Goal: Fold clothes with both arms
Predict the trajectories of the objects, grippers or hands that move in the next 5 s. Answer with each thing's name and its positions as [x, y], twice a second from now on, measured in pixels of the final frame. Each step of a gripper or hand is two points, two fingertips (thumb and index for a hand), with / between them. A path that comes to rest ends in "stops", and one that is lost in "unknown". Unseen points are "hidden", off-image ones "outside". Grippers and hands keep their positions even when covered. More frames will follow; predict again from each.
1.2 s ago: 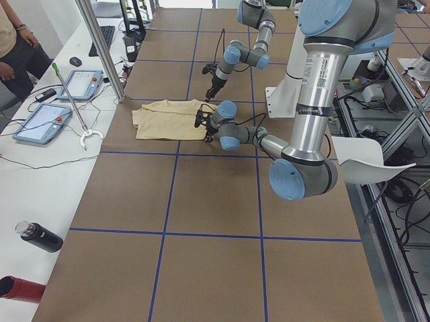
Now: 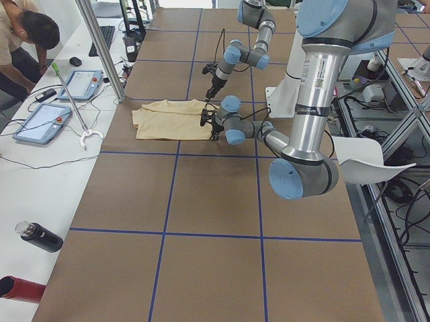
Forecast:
pale yellow shirt: [173, 121] [173, 121] [173, 121] [173, 121] [173, 121] [173, 121] [173, 121] [180, 119] [190, 116] [198, 113] [205, 111]
human hand on the left: outside outside outside [16, 88]/[19, 94] [21, 87]/[24, 93] [26, 86]/[30, 92] [31, 80]/[35, 85] [30, 81]/[34, 86] [24, 86]/[29, 92] outside outside
human hand on the right: [40, 72]/[43, 76] [42, 70]/[44, 74] [29, 68]/[29, 74] [17, 68]/[17, 74] [13, 69]/[16, 75] [10, 71]/[15, 77] [29, 71]/[34, 75] [38, 70]/[43, 73] [37, 69]/[43, 73] [37, 67]/[42, 70] [36, 65]/[42, 67]
robot's left gripper: [211, 139]/[212, 133] [211, 135]/[211, 135] [211, 135]/[211, 135] [211, 135]/[211, 134] [211, 134]/[211, 134] [211, 134]/[211, 133] [211, 134]/[211, 133] [211, 131]/[211, 131] [218, 118]/[218, 118] [236, 107]/[236, 107] [240, 100]/[240, 100]
robot's right gripper: [207, 102]/[212, 98] [208, 103]/[212, 99] [211, 104]/[213, 102] [211, 107]/[216, 103] [210, 109]/[215, 105] [211, 110]/[216, 106] [213, 110]/[215, 108] [214, 109]/[214, 109] [221, 101]/[221, 101] [248, 84]/[248, 84] [237, 77]/[237, 77]

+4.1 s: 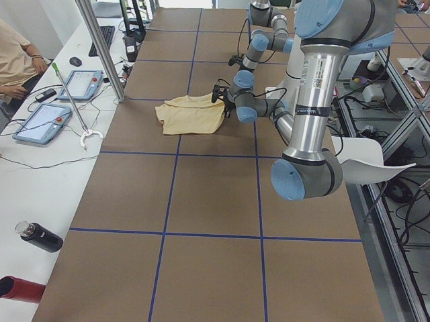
pale yellow shirt: [193, 115] [200, 113] [206, 110] [206, 110] [200, 111] [193, 112] stops
human hand on the left: [23, 88]/[28, 94] outside outside outside outside [15, 89]/[19, 97] [16, 91]/[19, 97] [16, 92]/[19, 98] [21, 85]/[25, 90] [41, 69]/[44, 74] outside
human hand on the right: [37, 69]/[42, 72] [37, 66]/[42, 69] [36, 64]/[42, 67] [40, 61]/[45, 63] [46, 58]/[51, 60] [52, 56]/[58, 56] [51, 56]/[57, 56] [50, 56]/[57, 56] [45, 61]/[50, 61] [42, 62]/[47, 62] [46, 63]/[51, 63]
robot's left gripper: [222, 115]/[222, 115] [239, 105]/[239, 104] [239, 100]/[239, 100] [225, 106]/[225, 105] [197, 108]/[197, 108] [173, 113]/[173, 112] [168, 115]/[174, 107] [160, 123]/[172, 113] [152, 154]/[168, 142] [163, 200]/[176, 181] [188, 235]/[200, 212]
robot's right gripper: [230, 96]/[230, 96] [248, 81]/[248, 81] [233, 76]/[233, 76] [215, 80]/[215, 80] [198, 87]/[199, 87] [190, 90]/[190, 89] [178, 83]/[184, 78] [183, 54]/[188, 48] [201, 20]/[201, 13] [223, 4]/outside [230, 1]/outside

